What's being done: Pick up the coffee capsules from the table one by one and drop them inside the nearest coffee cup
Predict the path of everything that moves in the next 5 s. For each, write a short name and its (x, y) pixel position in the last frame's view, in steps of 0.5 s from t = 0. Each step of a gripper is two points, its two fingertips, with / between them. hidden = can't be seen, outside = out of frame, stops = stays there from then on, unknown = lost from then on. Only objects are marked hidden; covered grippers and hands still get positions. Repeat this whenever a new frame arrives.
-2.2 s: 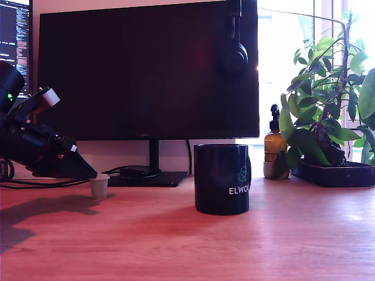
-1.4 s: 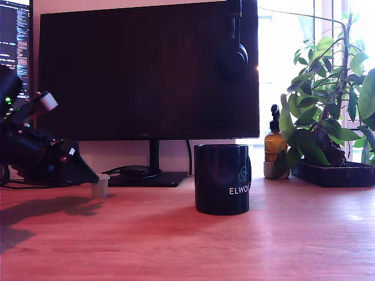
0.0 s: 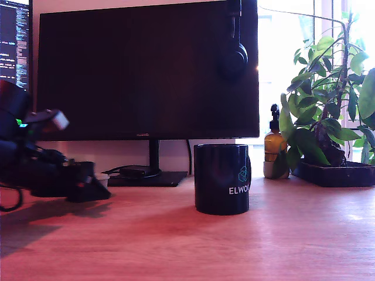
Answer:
white coffee capsule: (100, 186) (100, 186) (101, 186) (107, 175) (116, 157) (125, 139) (131, 134) (137, 130) (151, 119) (171, 103) (188, 104)
gripper: (84, 194)/(106, 195) (96, 189)/(118, 190) (98, 192)/(115, 192) (109, 193)/(117, 193) (115, 192)/(123, 190) (122, 156)/(130, 153) (136, 137)/(145, 134) (145, 137)/(154, 134) (153, 122)/(163, 119) (167, 98)/(177, 94) (195, 117)/(206, 114)

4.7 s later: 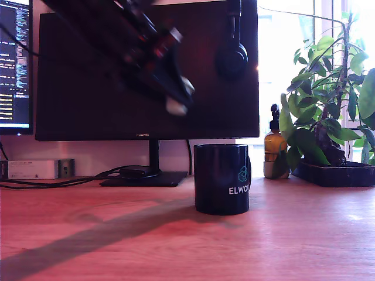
white coffee capsule: (179, 97) (193, 108) (207, 120) (219, 129) (219, 129) hidden hidden hidden hidden hidden hidden
gripper: (175, 101)/(185, 97) (209, 113)/(220, 109) (223, 130)/(234, 127) (218, 138)/(229, 136) (219, 138)/(230, 136) (210, 139)/(238, 135) (208, 142)/(240, 139) (233, 127)/(241, 126) (208, 95)/(208, 94) (104, 107)/(104, 107) (23, 94)/(24, 94)

